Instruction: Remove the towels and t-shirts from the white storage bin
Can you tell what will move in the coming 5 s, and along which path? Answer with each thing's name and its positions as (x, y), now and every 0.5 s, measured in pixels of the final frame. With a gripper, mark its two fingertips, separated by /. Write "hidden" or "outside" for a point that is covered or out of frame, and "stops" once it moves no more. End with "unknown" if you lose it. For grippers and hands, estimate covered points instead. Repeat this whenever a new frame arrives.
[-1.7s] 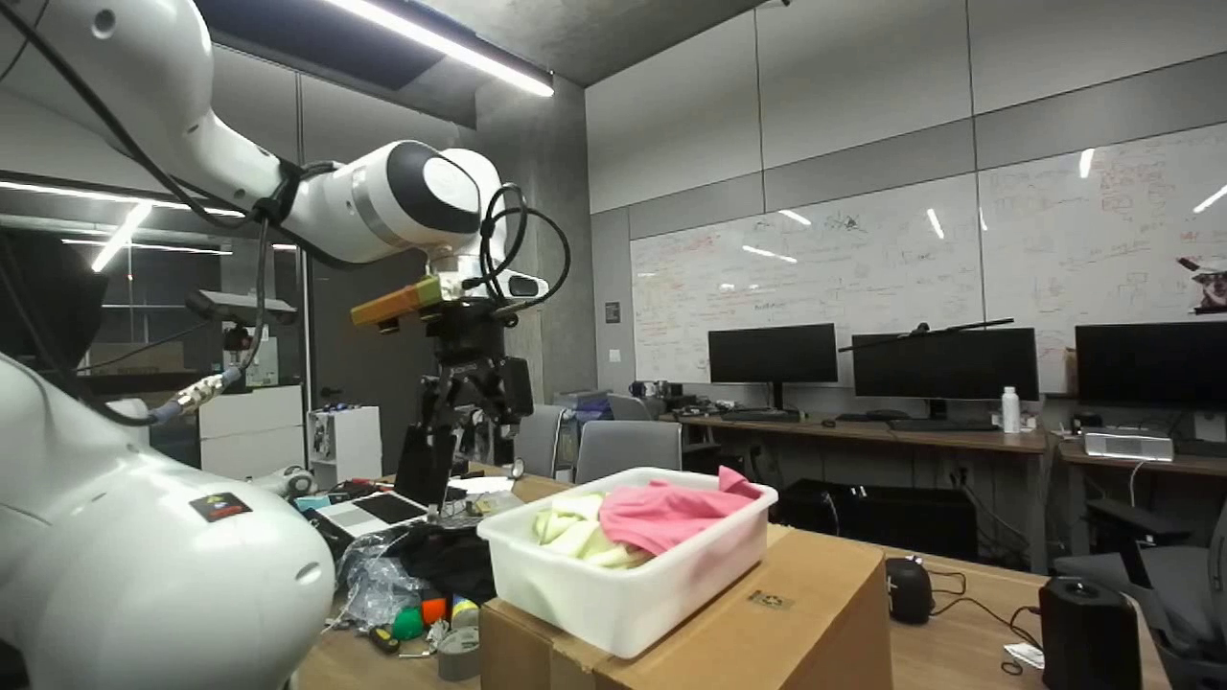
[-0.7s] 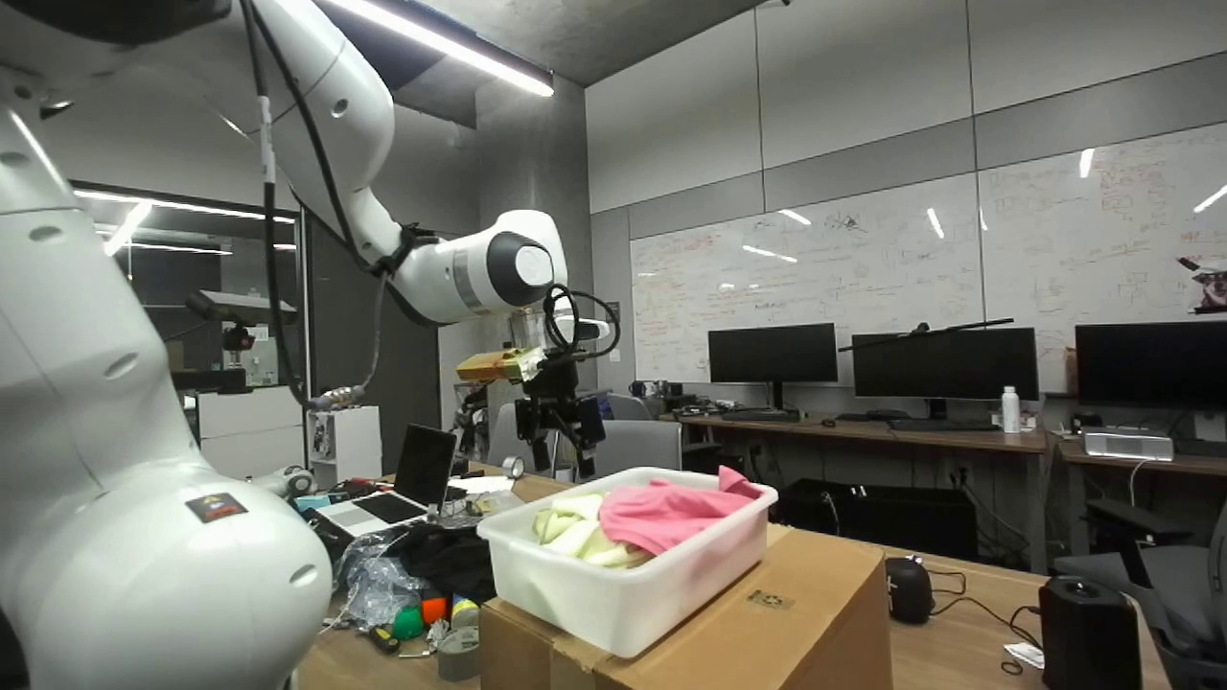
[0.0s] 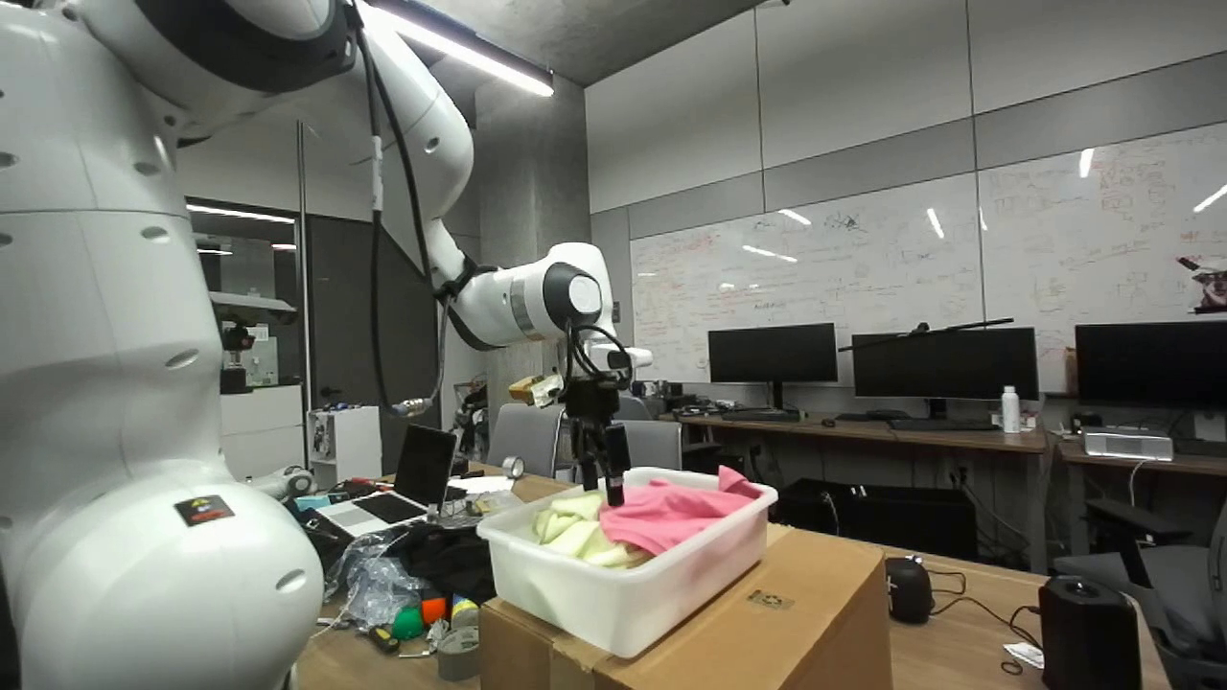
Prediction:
light green cloth: (589, 533) (589, 533) (589, 533) (589, 533) (589, 533) (587, 538) (585, 525) (583, 494) (579, 444) (579, 406) (527, 407)
peach cloth: hidden hidden hidden hidden hidden hidden hidden (634, 526) (632, 487) (634, 454) (583, 448)
gripper: (617, 502)/(592, 490) (597, 520)/(583, 505) (578, 524)/(571, 511) (565, 531)/(566, 515) (585, 538)/(590, 522) (587, 548)/(589, 541) (591, 534)/(592, 532) (596, 467)/(596, 465) (588, 391)/(588, 389) (588, 351)/(587, 348) (575, 335)/(574, 332)

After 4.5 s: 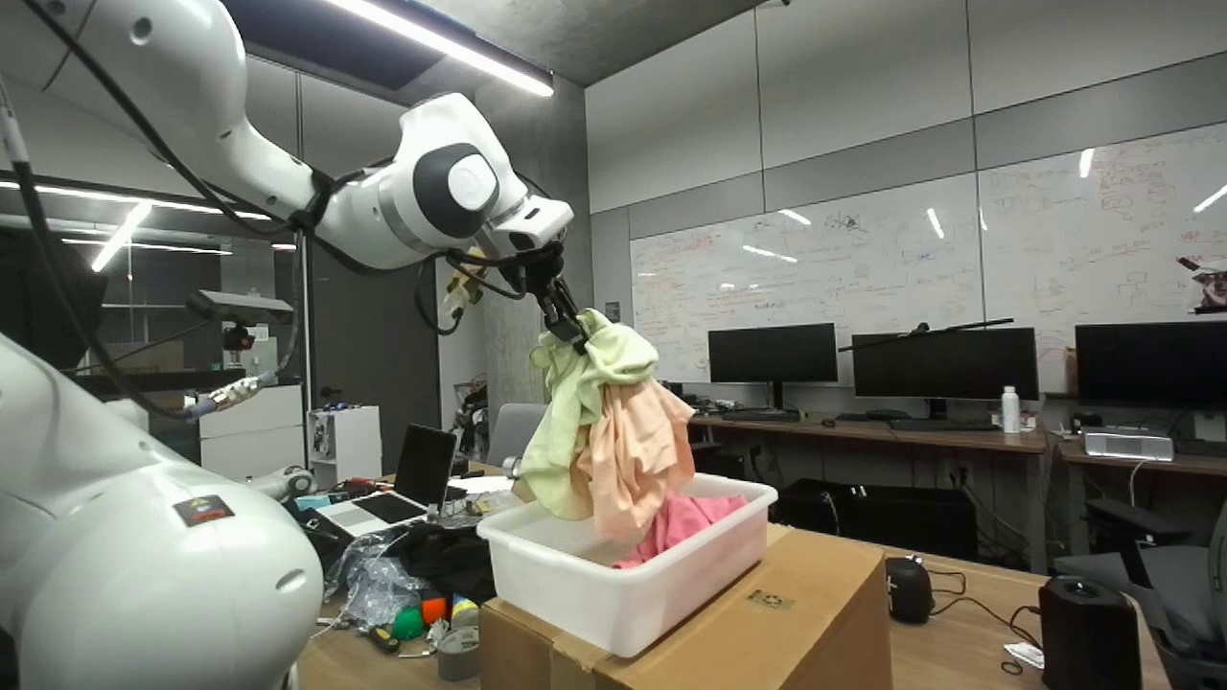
light green cloth: (579, 404) (524, 407) (463, 415) (423, 454) (414, 518) (416, 618) (445, 667) stops
peach cloth: (635, 452) (579, 447) (521, 445) (488, 464) (475, 516) hidden (408, 677) stops
gripper: (588, 350)/(587, 347) (571, 335)/(570, 332) (472, 360)/(470, 359) (439, 386)/(436, 385) (423, 430)/(419, 430) (430, 444)/(410, 447) (490, 420)/(446, 433) (576, 408)/(536, 416) (640, 441)/(603, 450) (656, 480)/(616, 493) (684, 499)/(641, 514)

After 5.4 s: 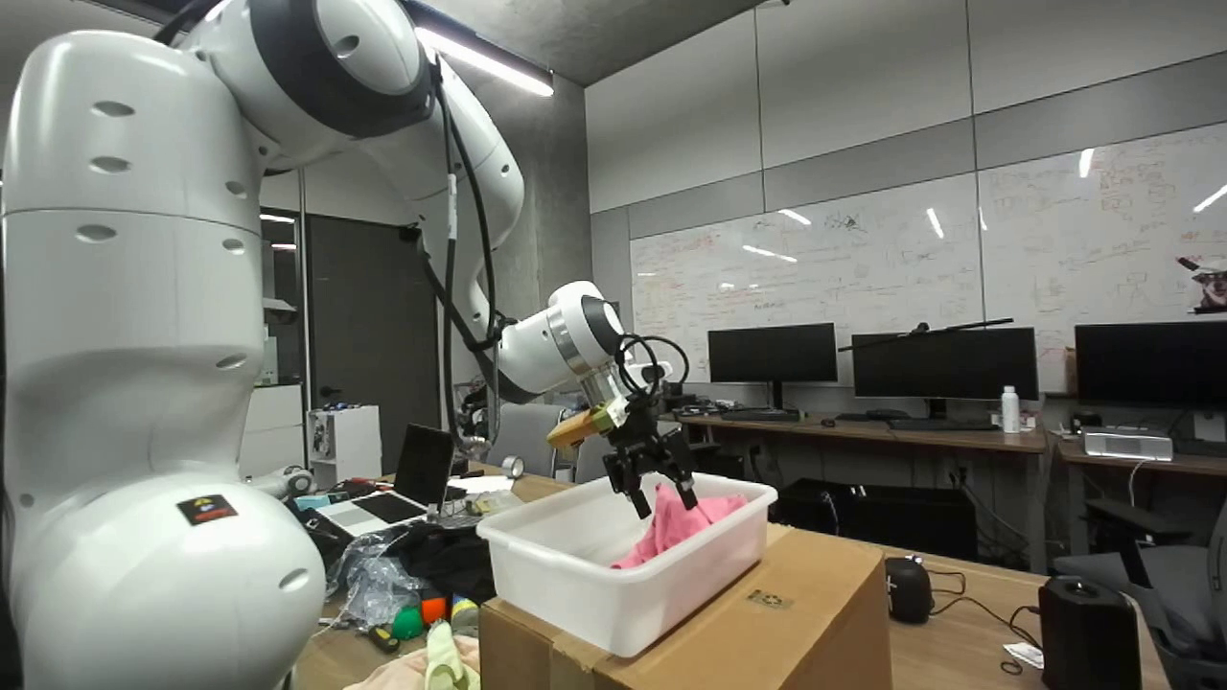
pink cloth: (681, 529) (681, 529) (681, 529) (681, 531) (681, 534) (665, 516) (639, 484) (611, 454) (550, 455) (507, 476) (483, 491)
gripper: (691, 506)/(647, 515) (696, 505)/(651, 513) (704, 525)/(658, 533) (708, 535)/(668, 541) (697, 543)/(684, 544) (687, 529)/(683, 530) (667, 453)/(663, 453) (617, 376)/(614, 375) (548, 380)/(544, 379) (480, 432)/(476, 432) (435, 459)/(430, 460)

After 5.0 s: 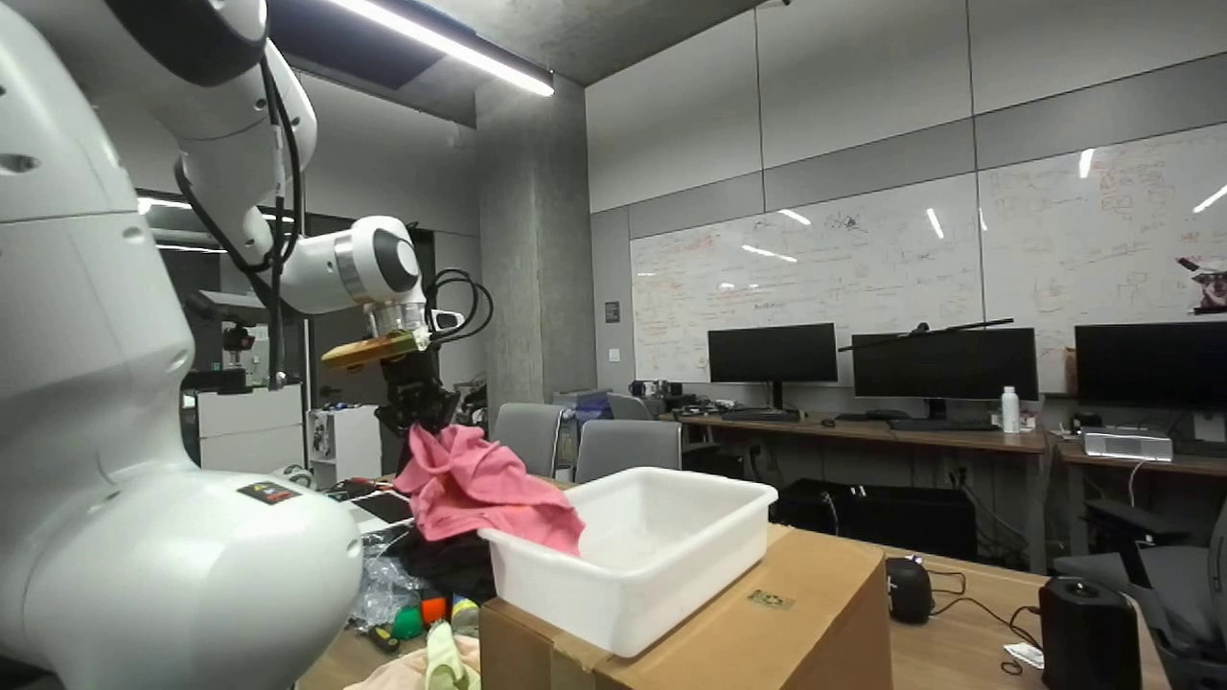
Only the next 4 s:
pink cloth: (483, 491) (422, 516) (399, 563) (407, 598) (415, 624) (423, 651) stops
gripper: (435, 459)/(430, 460) (393, 470)/(388, 472) (389, 456)/(383, 457) (421, 445)/(385, 456) (458, 439)/(404, 452) (499, 439)/(448, 449) (527, 453)/(482, 458) (546, 454)/(511, 452) (549, 466)/(514, 462)

